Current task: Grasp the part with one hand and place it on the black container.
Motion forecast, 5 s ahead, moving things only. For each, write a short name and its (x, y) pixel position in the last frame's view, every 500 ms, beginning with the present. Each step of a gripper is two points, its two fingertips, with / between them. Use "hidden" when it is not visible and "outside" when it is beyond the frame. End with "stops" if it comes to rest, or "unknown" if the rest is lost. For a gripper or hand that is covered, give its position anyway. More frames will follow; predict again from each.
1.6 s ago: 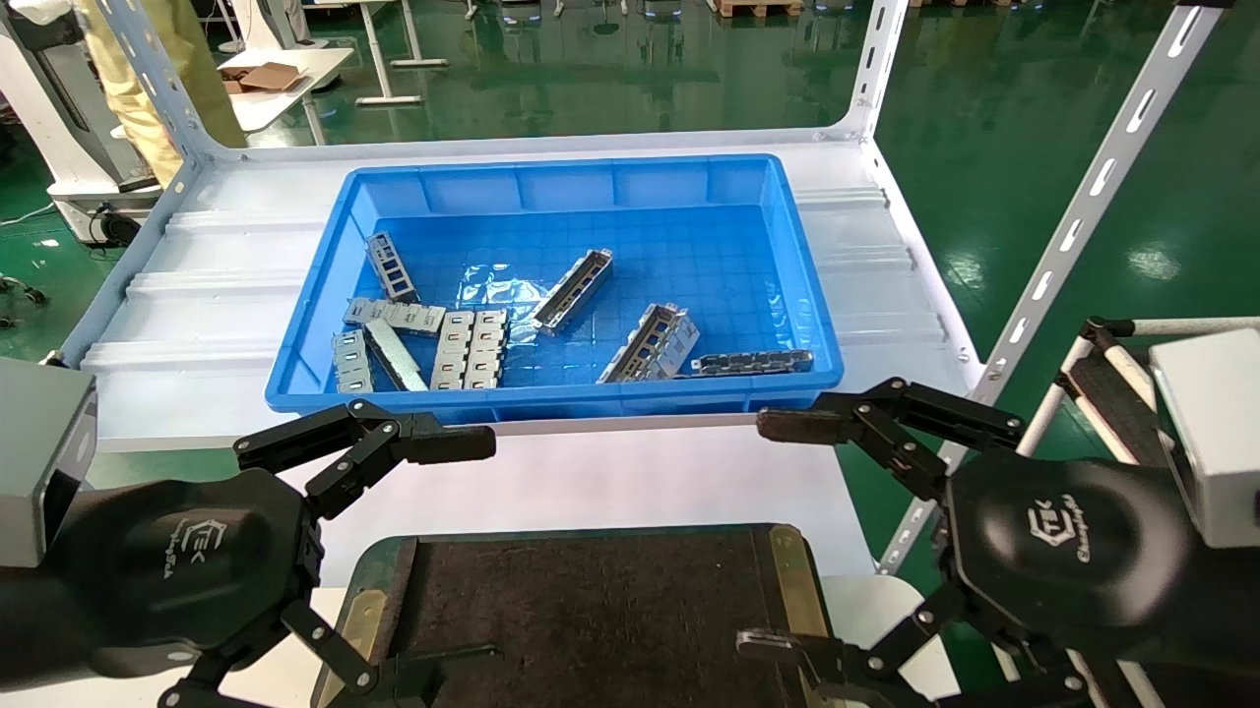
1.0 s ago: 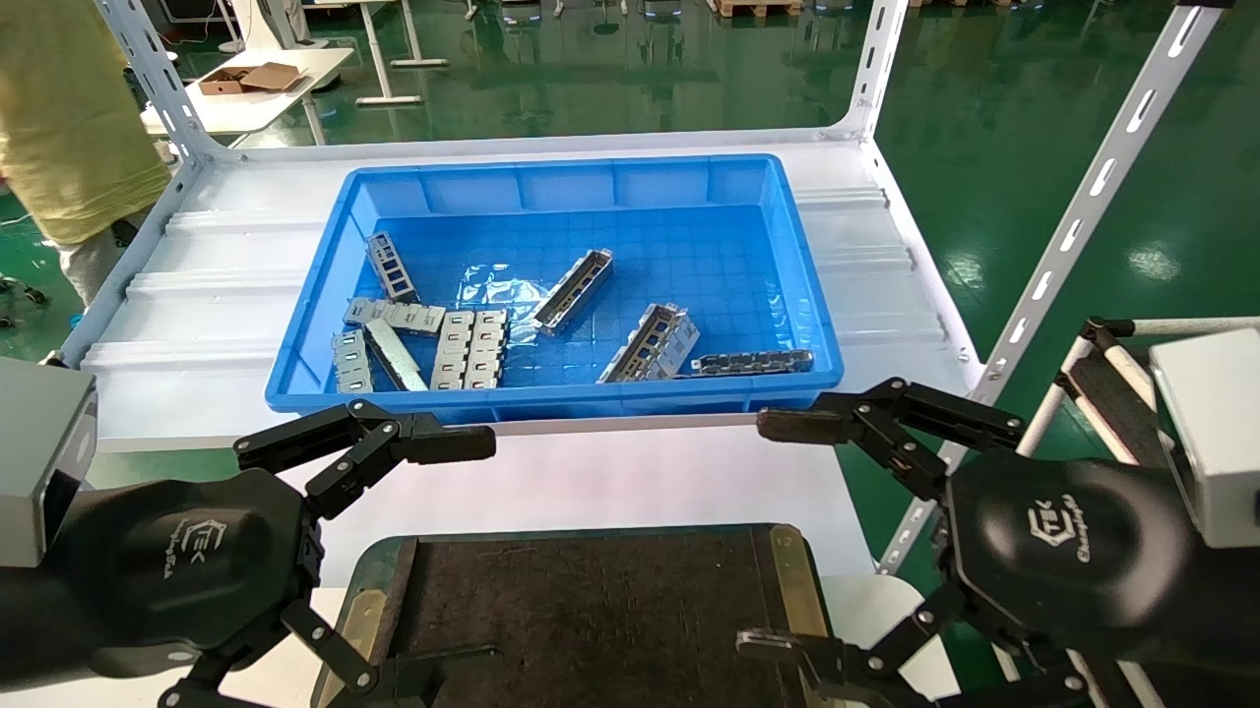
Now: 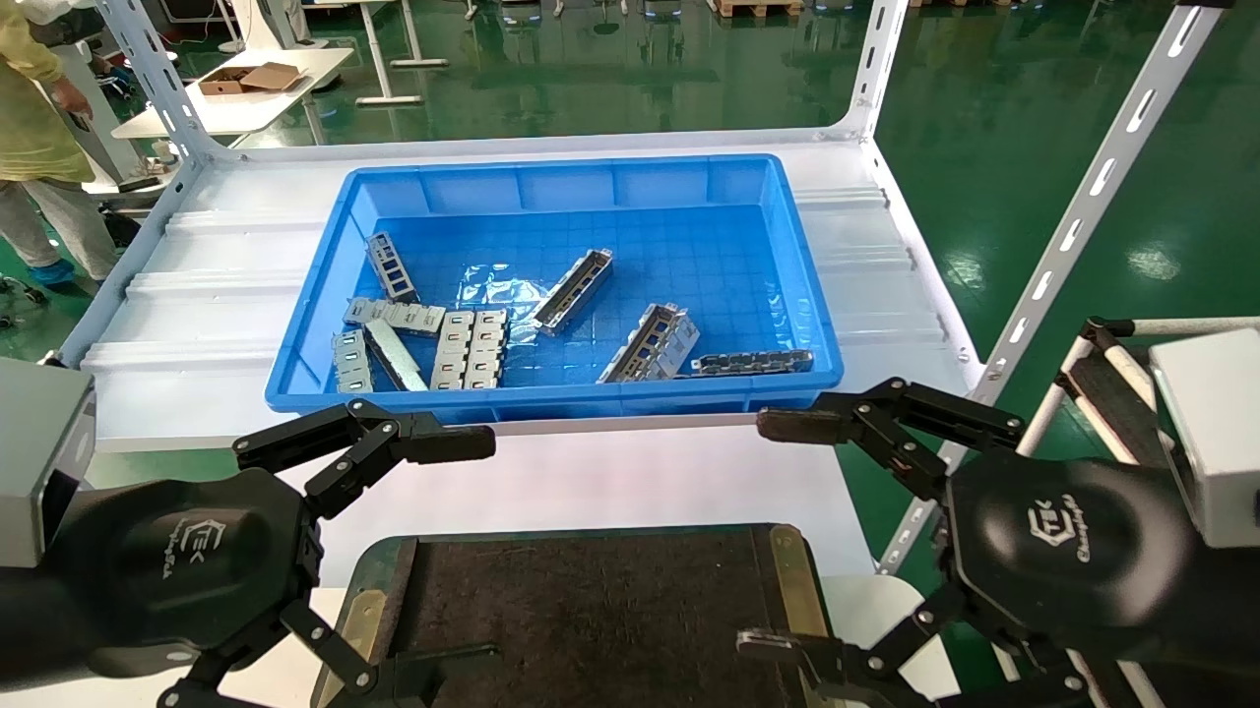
silver metal part: (573, 289) (573, 289) (573, 289) (573, 289) (573, 289) (573, 289) (573, 289) (573, 289) (590, 286) (617, 281) (638, 292)
robot's left gripper: (424, 629)/(433, 449) (452, 548)/(444, 403) (497, 386)/(467, 298) (537, 313)/(496, 251) (554, 287)/(504, 243) (560, 291)/(505, 258) (556, 298)/(500, 270) (568, 306)/(522, 282) (562, 302)/(539, 290) (570, 280)/(556, 272) (602, 294)/(591, 282)
robot's right gripper: (767, 613)/(776, 444) (767, 613)/(776, 444) (767, 613)/(776, 444) (767, 613)/(776, 444) (767, 613)/(776, 444) (767, 613)/(776, 444) (766, 611)/(775, 445) (754, 592)/(764, 456) (740, 553)/(746, 484) (737, 526)/(739, 508) (737, 521)/(738, 513)

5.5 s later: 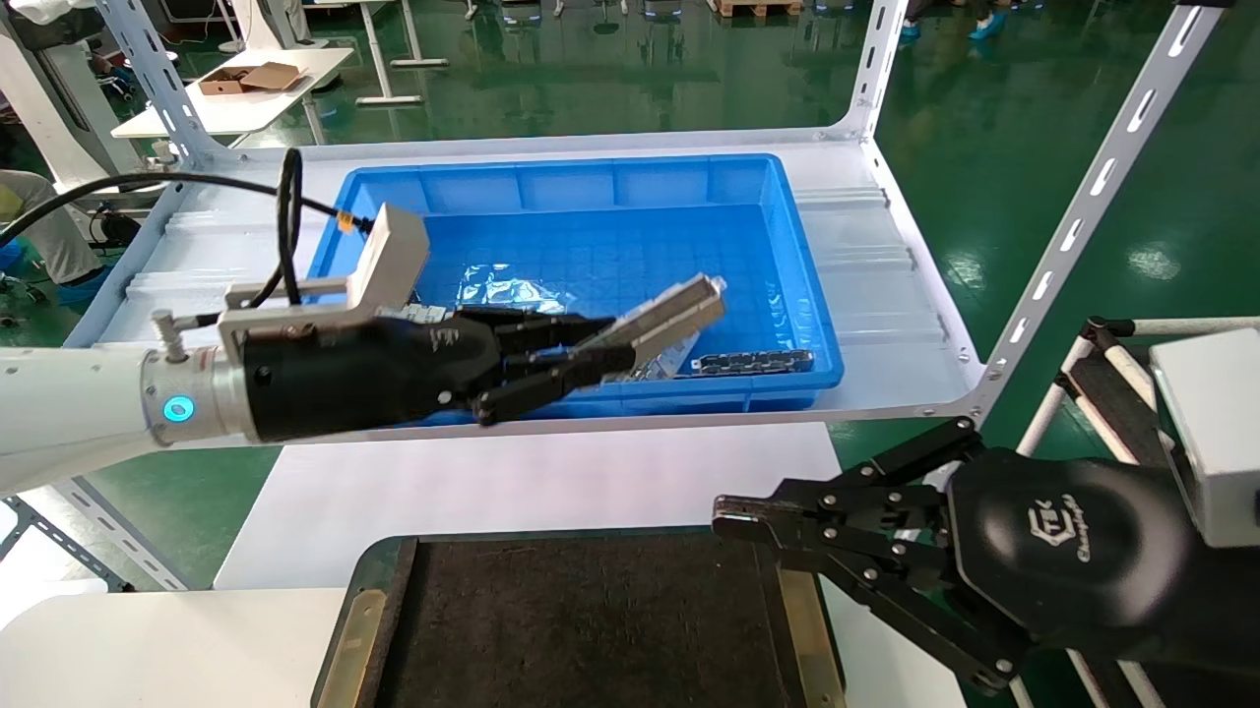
silver metal part: (648, 330) (662, 485) (658, 637) (655, 638) (644, 618) (637, 597) (628, 592) stops
robot's left gripper: (598, 349)/(590, 332) (610, 525)/(605, 504) (622, 650)/(611, 634) (631, 665)/(618, 656) (629, 641)/(614, 638) (628, 621)/(613, 620) (622, 615)/(607, 615) (612, 617)/(597, 619) (610, 616)/(594, 619) (622, 602)/(594, 606) (632, 590)/(583, 590)
robot's right gripper: (737, 521)/(738, 513) (737, 521)/(738, 513) (737, 521)/(738, 513) (737, 521)/(738, 513) (737, 521)/(738, 513) (737, 521)/(738, 513) (737, 521)/(738, 513) (737, 521)/(738, 513) (737, 524)/(738, 510) (739, 549)/(745, 488) (752, 588)/(761, 459)

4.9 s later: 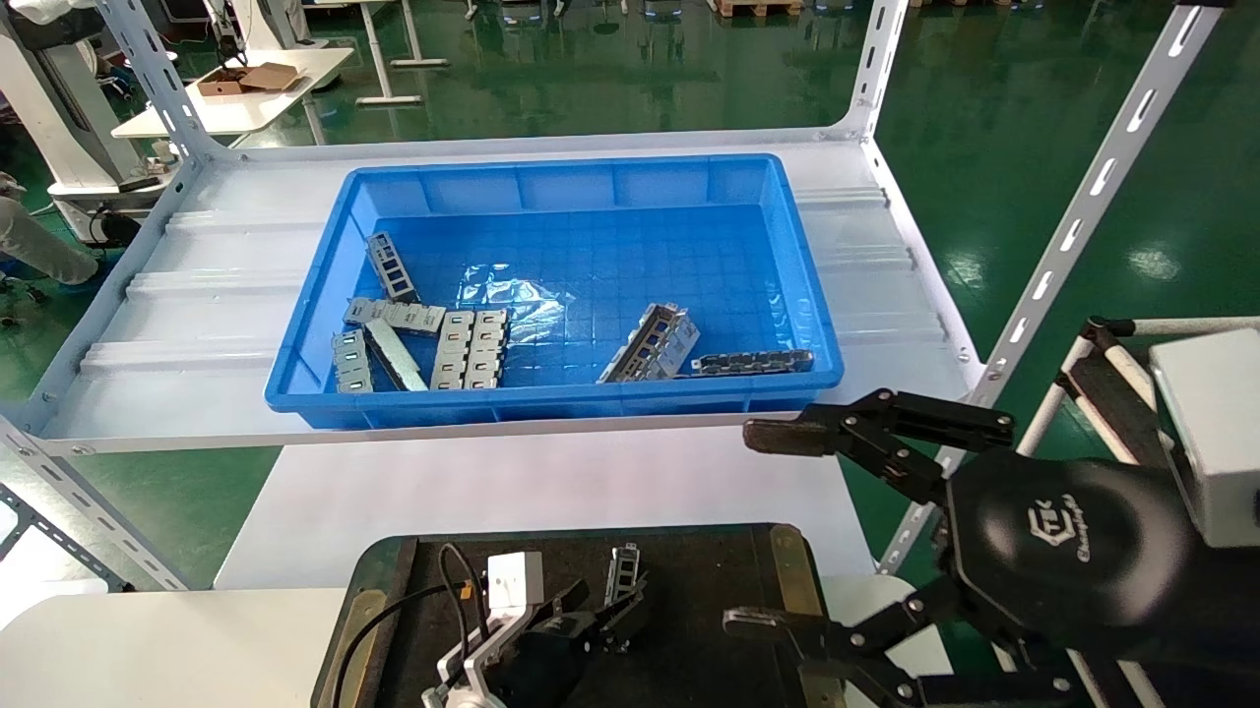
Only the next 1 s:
robot's left gripper: (629, 590)/(584, 591) (644, 611)/(588, 597) (635, 674)/(585, 622)
robot's right gripper: (748, 579)/(757, 465) (763, 608)/(773, 447) (767, 613)/(776, 444)

